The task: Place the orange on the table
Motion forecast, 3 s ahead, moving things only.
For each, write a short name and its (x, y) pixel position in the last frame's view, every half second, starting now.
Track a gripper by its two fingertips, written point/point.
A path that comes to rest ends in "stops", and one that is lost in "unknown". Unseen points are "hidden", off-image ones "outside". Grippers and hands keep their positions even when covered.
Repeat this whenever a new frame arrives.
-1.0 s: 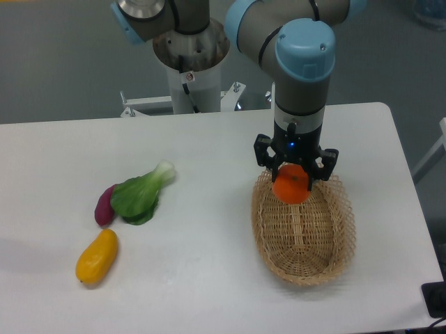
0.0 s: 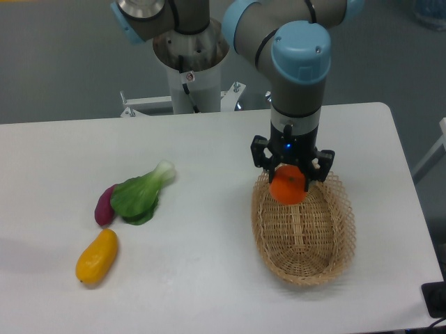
orange: (289, 185) (252, 218) (210, 247) (194, 256) (190, 262) stops
gripper: (305, 186)/(274, 179) (267, 220)/(236, 216) (223, 251)/(195, 245) (207, 256)/(181, 249) (204, 261)/(177, 257) (204, 263)/(174, 259) (210, 264)/(170, 259)

